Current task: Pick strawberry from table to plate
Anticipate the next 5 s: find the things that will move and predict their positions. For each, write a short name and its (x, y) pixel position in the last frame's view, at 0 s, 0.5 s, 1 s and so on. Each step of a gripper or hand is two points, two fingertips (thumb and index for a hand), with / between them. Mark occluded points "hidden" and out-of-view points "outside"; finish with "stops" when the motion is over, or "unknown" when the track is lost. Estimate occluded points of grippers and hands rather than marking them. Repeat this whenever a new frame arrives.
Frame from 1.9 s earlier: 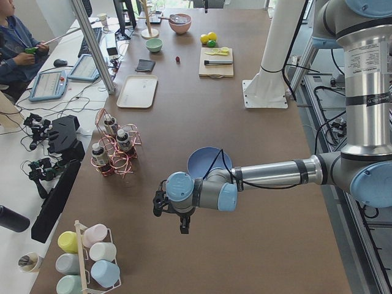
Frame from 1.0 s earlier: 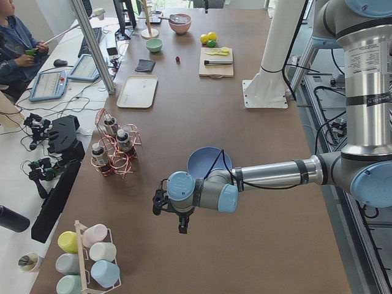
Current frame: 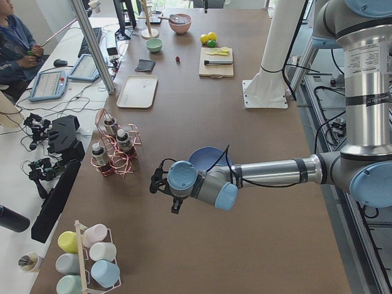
blue plate: (209, 164) (209, 164) (209, 164) (209, 163) (208, 161) (203, 152) (192, 127) (181, 103) (183, 95) (186, 91) (189, 88)
hand on the right: (37, 45)/(32, 48) (37, 46)/(33, 50) (38, 47)/(33, 51) (39, 48)/(34, 52) (41, 49)/(36, 52) stops
robot's left gripper: (177, 207)/(183, 187) (175, 195)/(182, 175) (183, 198)/(189, 179) (196, 194)/(201, 177) (199, 187)/(201, 180) (196, 169)/(196, 167) (176, 135)/(176, 135) (177, 113)/(177, 112) (187, 101)/(187, 99) (183, 108)/(183, 99) (163, 145)/(169, 130)
robot's right gripper: (208, 16)/(207, 11) (208, 16)/(207, 12) (208, 16)/(207, 12) (208, 16)/(207, 12) (208, 17)/(207, 12) (204, 20)/(203, 17) (197, 23)/(196, 19) (189, 35)/(189, 30) (183, 50)/(185, 44) (180, 57)/(182, 50) (178, 60)/(180, 54)

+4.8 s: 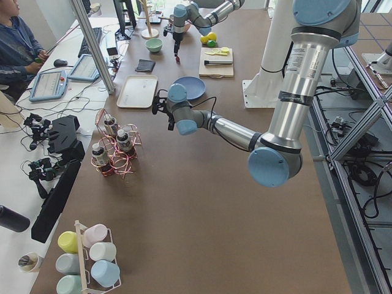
hand on the left: (38, 62)/(42, 65) (37, 62)/(41, 64) (36, 61)/(40, 63) (38, 55)/(42, 57) (37, 52)/(42, 55) (37, 52)/(42, 54) (37, 53)/(42, 55) (36, 57)/(41, 59) (34, 62)/(38, 63) (31, 60)/(35, 62) (29, 59)/(32, 61)
hand on the right: (44, 51)/(39, 55) (41, 49)/(36, 53) (38, 47)/(33, 51) (41, 44)/(36, 47) (42, 43)/(37, 45) (42, 42)/(37, 45) (41, 43)/(36, 46) (37, 45)/(32, 48) (31, 48)/(27, 51) (29, 49)/(26, 53) (27, 50)/(25, 55)
robot's left gripper: (171, 128)/(174, 113) (152, 176)/(162, 158) (153, 204)/(162, 183) (156, 210)/(165, 188) (157, 211)/(166, 190) (158, 212)/(167, 190) (158, 212)/(167, 190) (158, 212)/(167, 190) (159, 213)/(168, 191) (160, 213)/(169, 190) (166, 212)/(174, 190)
robot's right gripper: (178, 59)/(180, 52) (179, 62)/(181, 56) (182, 64)/(183, 60) (183, 65)/(183, 61) (181, 63)/(182, 59) (180, 63)/(181, 59) (180, 63)/(181, 60) (178, 63)/(179, 61) (175, 67)/(176, 65) (183, 81)/(185, 79) (191, 88)/(193, 86)

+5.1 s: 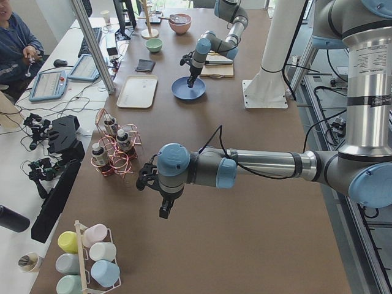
hand on the left: (28, 59)/(32, 61) (33, 58)/(37, 58) (34, 67)/(38, 68) (34, 71)/(38, 72) (34, 73)/(37, 74) (32, 65)/(36, 68) (26, 45)/(27, 46) (17, 25)/(13, 19) (23, 42)/(21, 38) (29, 58)/(30, 57) (34, 73)/(37, 74)
hand on the right: (26, 50)/(25, 56) (28, 47)/(29, 52) (33, 53)/(31, 59) (35, 57)/(33, 62) (37, 59)/(34, 65) stops
robot's left gripper: (166, 213)/(175, 190) (168, 213)/(176, 191) (170, 215)/(178, 193) (171, 216)/(178, 193) (171, 217)/(179, 194) (174, 223)/(180, 200) stops
robot's right gripper: (191, 89)/(193, 86) (192, 90)/(194, 87) (192, 91)/(194, 88) (186, 89)/(192, 81) (178, 69)/(183, 61) (175, 43)/(177, 35) (183, 23)/(182, 16) (194, 12)/(192, 7) (202, 12)/(200, 7) stops

